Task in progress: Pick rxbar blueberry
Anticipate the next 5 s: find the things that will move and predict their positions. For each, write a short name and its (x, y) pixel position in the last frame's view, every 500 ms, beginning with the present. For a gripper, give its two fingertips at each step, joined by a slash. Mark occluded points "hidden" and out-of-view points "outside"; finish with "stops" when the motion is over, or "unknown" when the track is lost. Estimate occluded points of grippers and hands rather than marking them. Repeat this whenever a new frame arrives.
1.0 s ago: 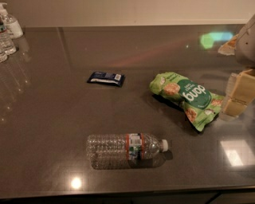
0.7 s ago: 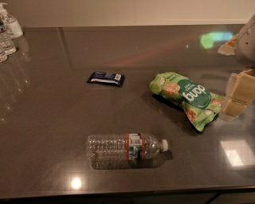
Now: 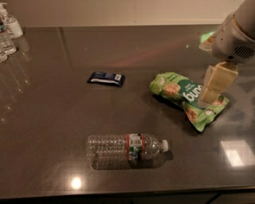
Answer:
robot gripper: (202, 105)/(201, 47) (182, 94)/(183, 44) (164, 85)/(167, 41) (151, 85)/(155, 43) (138, 85)/(144, 45) (127, 86)/(135, 47) (121, 87)/(128, 49) (117, 89)/(124, 51) (112, 90)/(120, 53) (108, 94)/(116, 58) (106, 94)/(112, 61)

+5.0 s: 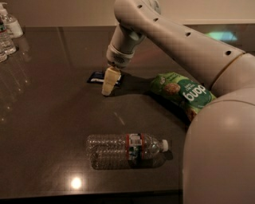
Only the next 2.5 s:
dark blue rxbar blueberry bar: (106, 79) (105, 79) (104, 80) (108, 75) (108, 66) (103, 57)
robot gripper: (106, 94)/(112, 61) (105, 89)/(110, 68) (105, 84)/(107, 75) (108, 80)/(109, 70) (109, 71)/(109, 61) (105, 62)/(105, 51)

